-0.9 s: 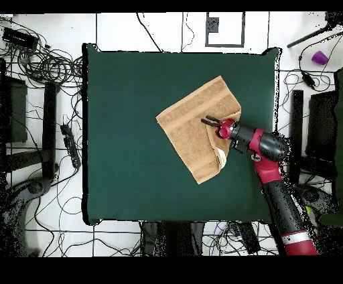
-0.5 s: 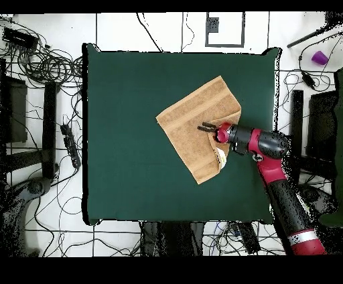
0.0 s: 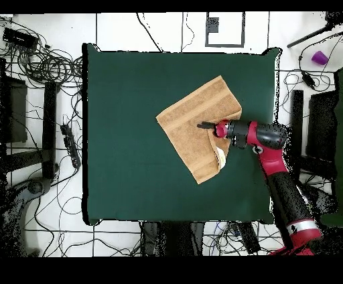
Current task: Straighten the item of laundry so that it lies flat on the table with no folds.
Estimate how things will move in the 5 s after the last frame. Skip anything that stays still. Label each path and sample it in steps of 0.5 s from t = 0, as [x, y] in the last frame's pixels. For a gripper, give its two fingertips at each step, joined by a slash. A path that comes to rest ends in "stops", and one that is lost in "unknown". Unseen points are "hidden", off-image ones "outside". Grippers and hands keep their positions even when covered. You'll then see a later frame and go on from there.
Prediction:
tan towel: [202, 128] [202, 127] [203, 127] [203, 127] [204, 127] [205, 127] [207, 128] [210, 130] [216, 135] [223, 140] [223, 140]
gripper: [200, 124]/[203, 122] [200, 117]/[203, 115] [202, 117]/[205, 116] [208, 119]/[212, 118] [213, 118]/[216, 117] [215, 118]/[218, 117] [224, 122]/[227, 122] [232, 129]/[234, 128] [242, 146]/[244, 145] [257, 179]/[258, 178] [280, 209]/[279, 208]

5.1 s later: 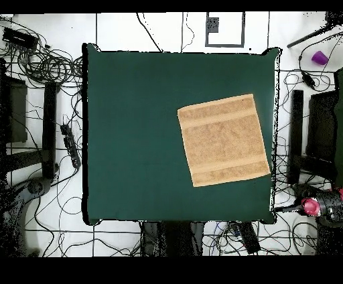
gripper: [283, 209]/[283, 209] [286, 197]/[287, 196] [276, 170]/[280, 170] [261, 160]/[267, 160] [253, 162]/[260, 162] [253, 163]/[260, 162] [252, 163]/[259, 162] [250, 157]/[257, 156] [246, 145]/[251, 140] [239, 152]/[244, 145] [239, 151]/[243, 144]

